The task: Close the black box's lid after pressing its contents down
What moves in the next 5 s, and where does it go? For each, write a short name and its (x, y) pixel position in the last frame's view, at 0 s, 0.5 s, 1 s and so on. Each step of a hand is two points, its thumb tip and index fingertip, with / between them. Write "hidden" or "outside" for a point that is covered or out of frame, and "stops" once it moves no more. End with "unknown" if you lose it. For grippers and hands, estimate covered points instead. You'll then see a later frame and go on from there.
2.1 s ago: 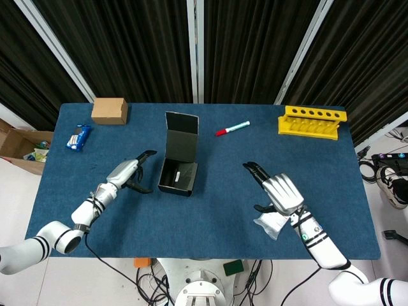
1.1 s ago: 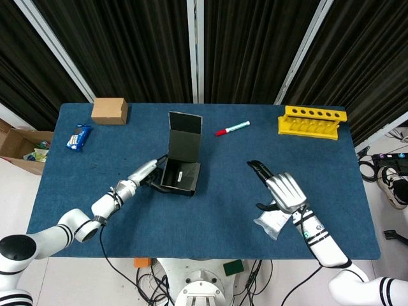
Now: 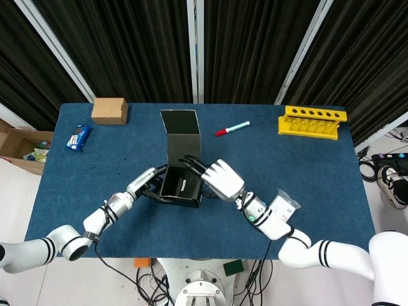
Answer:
black box with hinged lid: (182, 159) (182, 164) (184, 167) (186, 168) stops
left robot hand: (173, 201)/(168, 166) (172, 204)/(168, 169) (172, 206)/(170, 171) (172, 207)/(171, 172) stops
right robot hand: (203, 194)/(179, 160) (199, 198)/(179, 176) (199, 200)/(184, 184) (197, 201)/(185, 186) (196, 202)/(184, 186) (195, 202)/(181, 186) (196, 202)/(182, 185) (196, 203)/(184, 188) (196, 205)/(185, 193) (194, 206)/(183, 194) (193, 206)/(180, 194)

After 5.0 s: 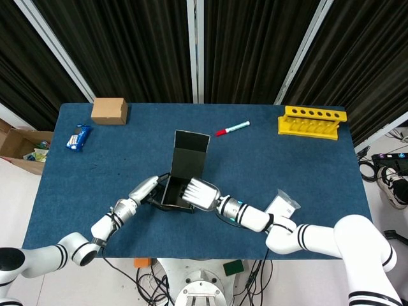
black box with hinged lid: (186, 171) (187, 171) (187, 171) (188, 171) (188, 170) (184, 170) (181, 167) (181, 164) (180, 164) (179, 181) (179, 192)
left robot hand: (171, 209)/(171, 174) (172, 209)/(172, 174) (173, 209)/(172, 174) (173, 208)/(172, 173) (173, 207)/(172, 173) (171, 207)/(169, 171) (168, 207)/(166, 169) (171, 206)/(167, 168) (172, 203)/(166, 168) (167, 202)/(170, 169) (160, 204)/(165, 167)
right robot hand: (193, 206)/(180, 194) (194, 206)/(183, 195) (195, 206)/(184, 195) (195, 206)/(185, 195) (197, 205)/(186, 194) (202, 199)/(187, 186) (221, 188)/(206, 162) (233, 171)/(220, 150) (211, 164)/(202, 149) (205, 180)/(194, 155) (208, 195)/(191, 160)

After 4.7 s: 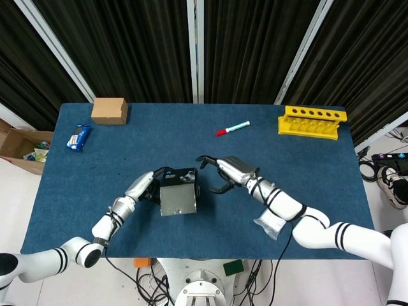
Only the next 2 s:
left robot hand: (164, 203)/(173, 169) (157, 205)/(160, 165) (134, 209)/(132, 167) (120, 213)/(115, 171) (120, 216)/(116, 173)
right robot hand: (210, 190)/(196, 159) (206, 198)/(188, 161) (199, 201)/(181, 167) (194, 204)/(176, 173) (190, 206)/(171, 175)

